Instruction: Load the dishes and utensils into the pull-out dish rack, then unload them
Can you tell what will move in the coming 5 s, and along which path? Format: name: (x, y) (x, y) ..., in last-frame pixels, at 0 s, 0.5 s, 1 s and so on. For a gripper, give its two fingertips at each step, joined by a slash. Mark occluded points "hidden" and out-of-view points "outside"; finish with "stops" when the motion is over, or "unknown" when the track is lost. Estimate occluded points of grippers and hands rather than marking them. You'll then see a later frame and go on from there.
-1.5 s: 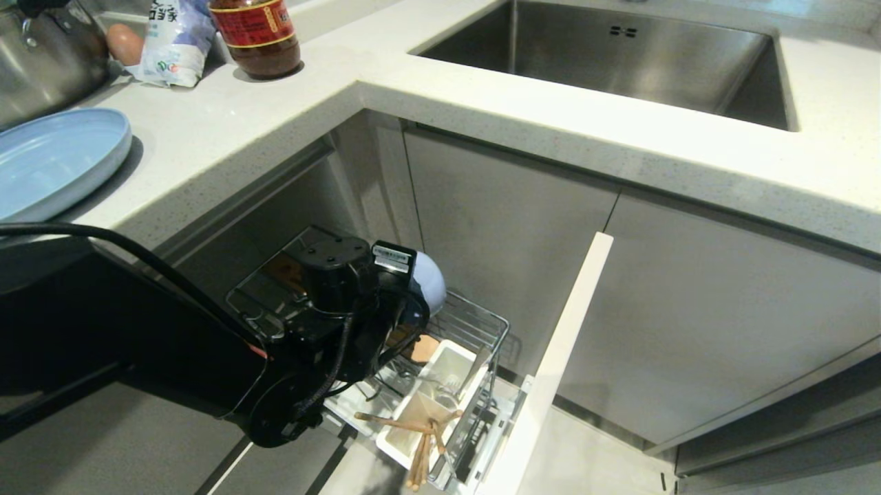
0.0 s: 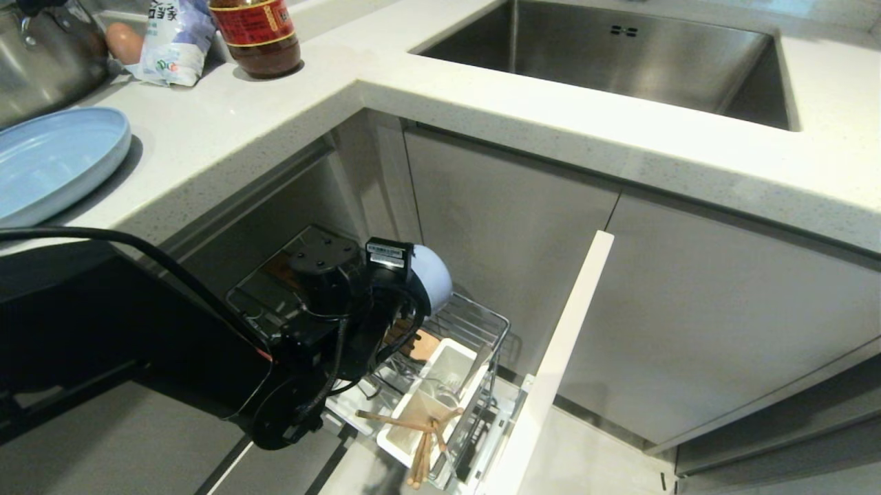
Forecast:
small blue bowl: (417, 278) (417, 285) (416, 292) stops
robot's left gripper: (411, 252)/(411, 250) (413, 260)/(413, 258) (412, 266)/(412, 261) (404, 294)/(411, 257) (379, 304)/(397, 248) (343, 275)/(357, 236) (216, 90)/(217, 88) (44, 25)/(46, 24) (35, 126)/(66, 122) (44, 152)/(136, 144) (67, 166)/(170, 155)

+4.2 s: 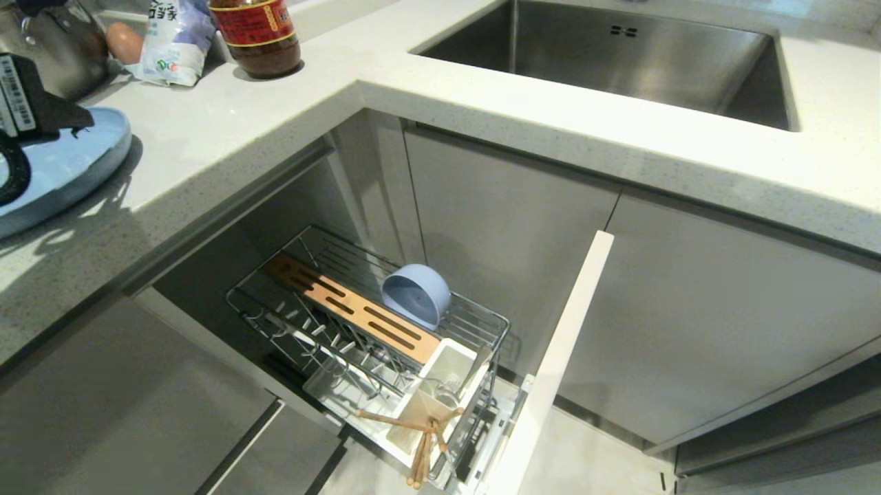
blue plate: (37, 169) (37, 169) (37, 169) (33, 167) (14, 154) (3, 89) (3, 69) (129, 27) (279, 90) (333, 196) (346, 271)
robot's left gripper: (25, 133)/(90, 126) (60, 164)/(158, 154) (80, 167)/(164, 158) (101, 166)/(148, 162) (102, 131)/(109, 130) (27, 63)/(31, 62) outside outside outside (308, 74)/(309, 70) (314, 184)/(315, 181)

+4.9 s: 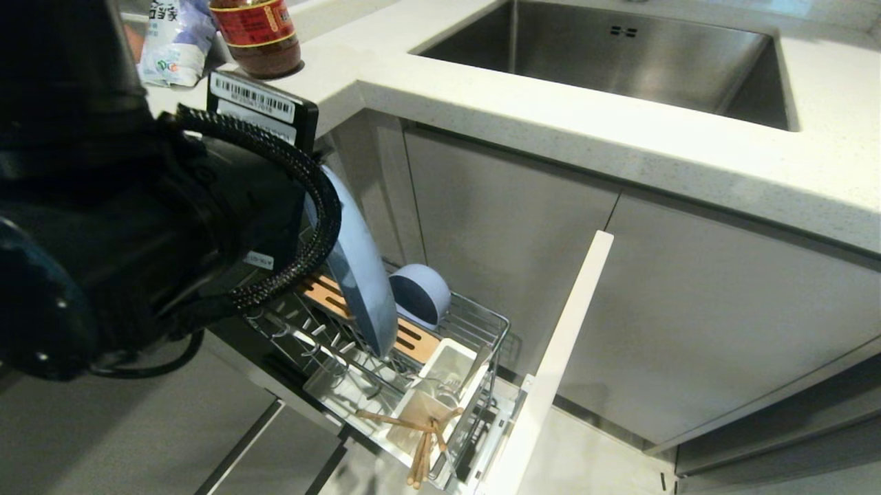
blue plate: (347, 258) (344, 306) (349, 308) (355, 311) (352, 322) (350, 330) stops
robot's left gripper: (313, 158)/(314, 155) (306, 228)/(306, 225) (308, 240)/(308, 238) (314, 246)/(315, 243) (312, 261)/(312, 258) (305, 279)/(306, 277) (305, 296)/(308, 279) (284, 318)/(296, 263) (230, 296)/(241, 239) (22, 128)/(22, 125) outside

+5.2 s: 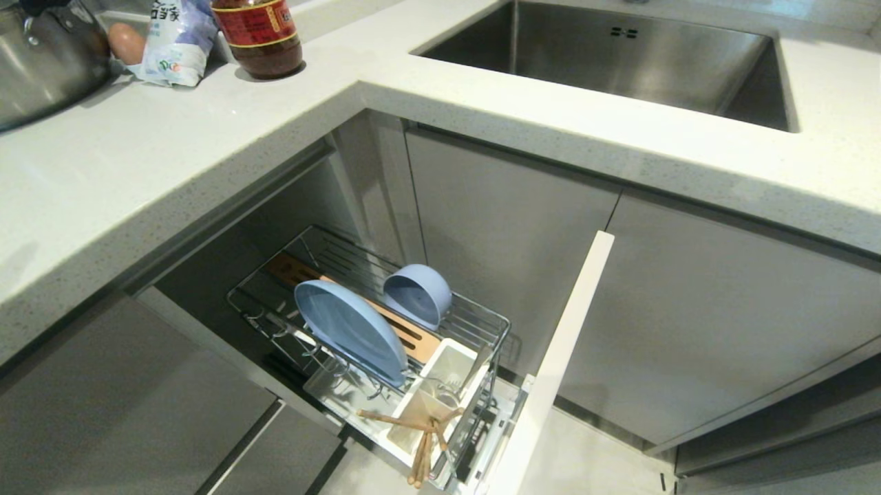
robot's left gripper: outside outside outside outside outside outside outside outside (266, 223)/(299, 204) (304, 315)/(374, 282) (320, 331)/(389, 296)

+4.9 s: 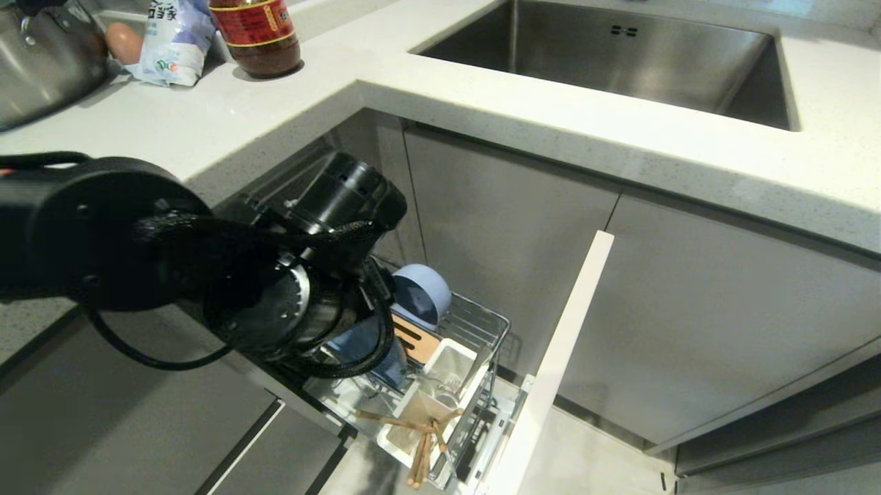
blue plate: (350, 333) (350, 334) (354, 332) (339, 306) (308, 252) (191, 151) (58, 69) hidden hidden hidden hidden
robot's left gripper: (316, 330)/(388, 295) (341, 329)/(386, 306) (369, 306)/(381, 300) (367, 285)/(379, 278) (338, 233)/(350, 225) (188, 96)/(200, 79) outside outside outside outside outside

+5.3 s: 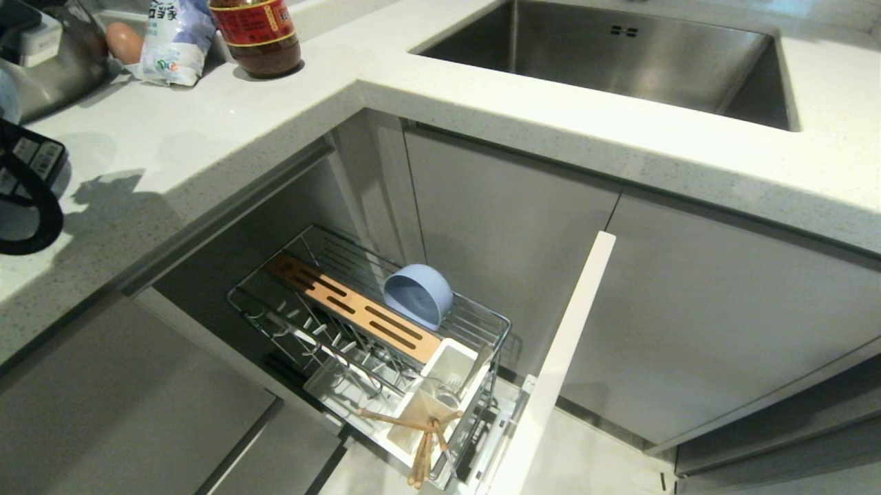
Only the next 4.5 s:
blue plate: (3, 138) (7, 170) (8, 173) stops
robot's left gripper: outside outside/(29, 182) outside/(65, 161) outside/(52, 74) outside (162, 63)/(163, 61) (349, 216)/(350, 215) (382, 289)/(418, 263) (395, 298)/(438, 263) (400, 296)/(447, 260)

